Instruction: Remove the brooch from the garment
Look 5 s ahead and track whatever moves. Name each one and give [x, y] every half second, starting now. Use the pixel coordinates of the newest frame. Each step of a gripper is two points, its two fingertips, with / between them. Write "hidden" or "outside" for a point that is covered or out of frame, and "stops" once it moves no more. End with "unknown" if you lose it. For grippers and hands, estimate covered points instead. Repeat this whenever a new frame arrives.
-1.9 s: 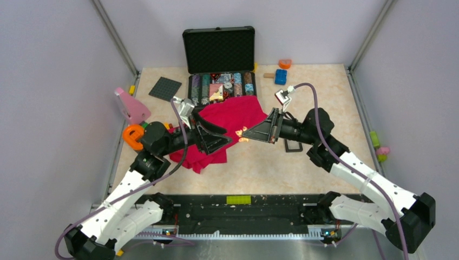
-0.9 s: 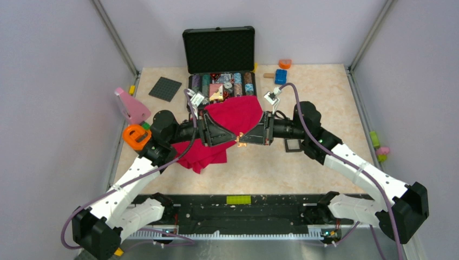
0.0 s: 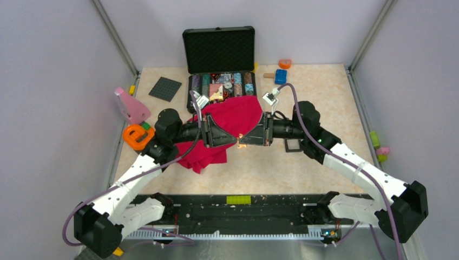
robot's left gripper: [236, 138]/[236, 138] [236, 138]/[236, 138] [236, 135]/[236, 135] [237, 135]/[237, 135] [236, 135]/[236, 135] [237, 137]/[237, 137] [237, 139]/[237, 139] [240, 139]/[240, 139] [242, 140]/[242, 140] [242, 140]/[242, 140] [228, 135]/[240, 157]
robot's right gripper: [239, 140]/[239, 140] [239, 140]/[239, 139] [238, 137]/[238, 137] [238, 137]/[238, 137] [238, 137]/[241, 135] [257, 134]/[269, 132] [261, 132]/[268, 141] [251, 131]/[255, 140] [248, 135]/[250, 140] [248, 136]/[248, 137] [251, 132]/[251, 132]

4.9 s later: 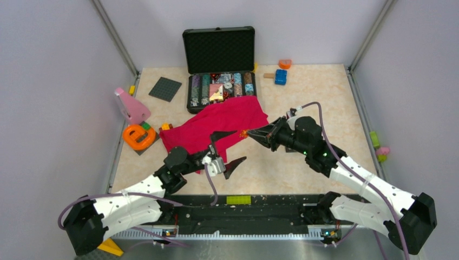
orange and gold brooch: [244, 134] [246, 134] [246, 135] [245, 135] [243, 132] [241, 138] [244, 144] [244, 144] [244, 145] [249, 150] [252, 149]
small black square display box: [293, 144] [293, 144] [293, 144] [293, 144] [293, 144] [293, 144] [293, 144] [293, 144] [293, 143] [283, 142] [273, 147]
robot's left gripper: [239, 133]/[246, 156] [227, 131]/[237, 141] [241, 137]/[241, 138] [243, 138]/[243, 139] [239, 135]/[239, 135] [237, 140]/[237, 140] [240, 147]/[240, 147] [241, 148]/[241, 148] [241, 147]/[241, 147] [244, 152]/[244, 152] [249, 151]/[249, 151]
robot's right gripper: [248, 133]/[248, 133] [253, 131]/[253, 131] [249, 136]/[249, 136] [249, 135]/[249, 135] [254, 137]/[262, 132] [275, 143]/[296, 144] [284, 145]/[304, 146] [283, 147]/[302, 147] [286, 145]/[301, 145] [279, 140]/[292, 141] [268, 149]/[280, 149]

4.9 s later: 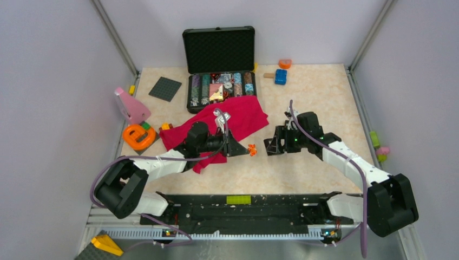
small black square display box: [273, 147] [271, 148] [270, 149] [269, 150] [265, 153] [261, 154] [257, 153] [253, 153] [250, 153] stops
robot's right gripper: [268, 149]/[280, 149] [265, 150]/[276, 149] [264, 151]/[275, 150] [265, 151]/[276, 150] [262, 148]/[272, 148] [259, 154]/[268, 155] [257, 151]/[264, 153] [254, 151]/[260, 154] [251, 152]/[257, 154] stops

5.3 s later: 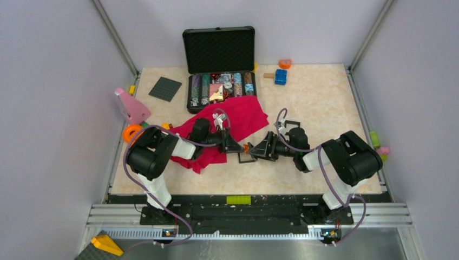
orange and gold brooch: [246, 149] [246, 152] [246, 154] [245, 154] [245, 153] [246, 152] hidden hidden hidden [282, 142] [282, 142]
small black square display box: [247, 154] [247, 154] [247, 154] [247, 153] [246, 152] [247, 149] [247, 147] hidden hidden [282, 141] [282, 141]
robot's left gripper: [244, 149]/[244, 149] [244, 153]/[244, 153] [242, 154]/[244, 154] [239, 149]/[243, 149] [231, 150]/[233, 149] [226, 149]/[228, 148] [225, 148]/[227, 148] [224, 148]/[226, 148] [224, 147]/[226, 147] [198, 132]/[213, 134] [156, 136]/[176, 130]
robot's right gripper: [249, 152]/[254, 155] [249, 151]/[254, 154] [249, 151]/[254, 155] [248, 151]/[254, 154] [247, 150]/[254, 153] [243, 149]/[254, 150] [241, 148]/[255, 146] [255, 146]/[269, 144] [272, 148]/[292, 147] [292, 131]/[314, 133] [312, 129]/[334, 134]

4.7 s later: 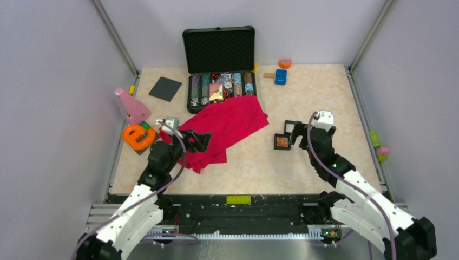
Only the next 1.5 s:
robot's left gripper: [195, 131]/[211, 133] [155, 137]/[175, 131] [152, 132]/[170, 128] [158, 124]/[177, 121]
robot's right gripper: [294, 131]/[315, 134] [313, 129]/[334, 134] [309, 128]/[329, 131] [311, 124]/[332, 128]

